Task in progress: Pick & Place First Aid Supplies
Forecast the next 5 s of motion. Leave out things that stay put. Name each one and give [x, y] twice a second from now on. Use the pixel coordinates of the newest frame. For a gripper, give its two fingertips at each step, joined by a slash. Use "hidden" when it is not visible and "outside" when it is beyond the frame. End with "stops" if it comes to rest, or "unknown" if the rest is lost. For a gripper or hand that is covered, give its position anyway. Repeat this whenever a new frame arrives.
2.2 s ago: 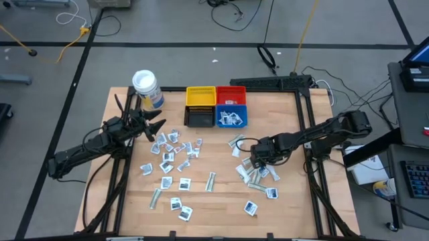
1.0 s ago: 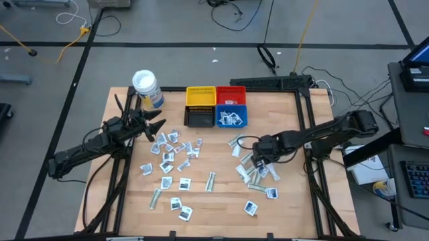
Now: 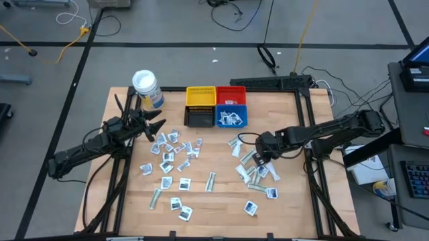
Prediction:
small white and blue sachet: [259, 159] [259, 160] [259, 161] [259, 161] [260, 160] [260, 153] [256, 143] hidden hidden hidden hidden
robot's right gripper: [262, 157]/[266, 155] [259, 160]/[262, 153] [261, 161]/[262, 154] [259, 160]/[259, 155] [261, 157]/[261, 157] [264, 152]/[264, 152] [261, 144]/[261, 144] [251, 128]/[251, 128] [240, 114]/[240, 114] [233, 117]/[233, 116] [233, 120]/[236, 113]

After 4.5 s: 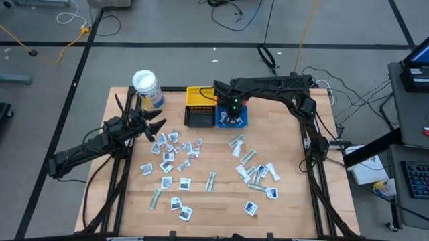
small white and blue sachet: [263, 171] [263, 171] [263, 171] [263, 171] [263, 171] hidden hidden hidden hidden hidden [263, 152]
robot's right gripper: [233, 117]/[233, 116] [233, 120]/[236, 113] [242, 125]/[246, 117] [261, 140]/[265, 132] [265, 150]/[269, 141] [264, 163]/[268, 155] [261, 167]/[264, 158] [261, 170]/[263, 162] [261, 167]/[261, 166] [268, 157]/[268, 157] [269, 153]/[269, 153]

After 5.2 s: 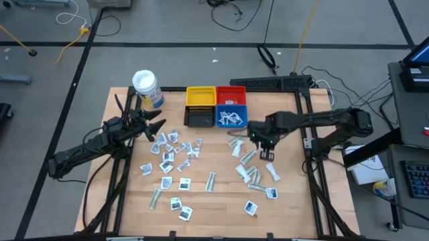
small white and blue sachet: [261, 146] hidden hidden hidden hidden [233, 118] stops
robot's right gripper: [266, 145]/[266, 145] [272, 121]/[272, 121] [254, 111]/[254, 111] [237, 112]/[237, 112] [235, 115]/[236, 112] [236, 111]/[241, 104] [235, 111]/[244, 108] [238, 133]/[248, 128] [251, 162]/[260, 157] [263, 186]/[273, 181] [269, 197]/[279, 192]

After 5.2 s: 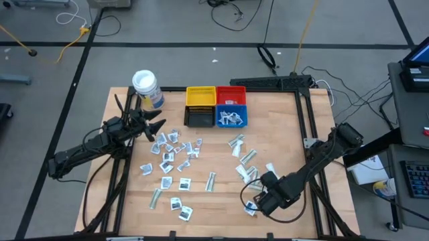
robot's right gripper: [268, 197]/[278, 192] [268, 198]/[277, 193] [272, 195]/[273, 194] [273, 193]/[273, 193] [276, 192]/[276, 192] [262, 171]/[263, 171] [258, 133]/[258, 133] [263, 118]/[263, 118] [242, 109]/[242, 109] [234, 115]/[235, 115] [231, 116]/[237, 113]

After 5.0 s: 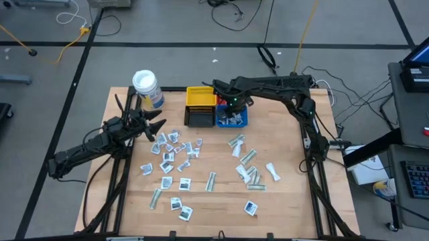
robot's right gripper: [231, 116]/[237, 113] [233, 120]/[236, 113] [234, 143]/[234, 134] [240, 181]/[239, 171] [253, 209]/[252, 197] [254, 212]/[254, 201] [253, 214]/[251, 203] [252, 212]/[249, 202] [247, 209]/[247, 208] [247, 209]/[246, 209] [244, 210]/[246, 202]

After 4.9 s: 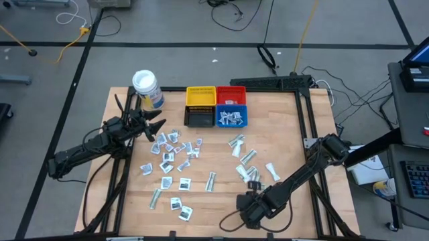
robot's right gripper: [245, 210]/[245, 203] [243, 207]/[247, 200] [244, 207]/[246, 200] [245, 205]/[245, 204] [246, 197]/[246, 196] [255, 180]/[255, 180] [247, 154]/[247, 154] [252, 118]/[252, 118] [251, 114]/[251, 114] [241, 113]/[241, 113] [239, 116]/[240, 114]

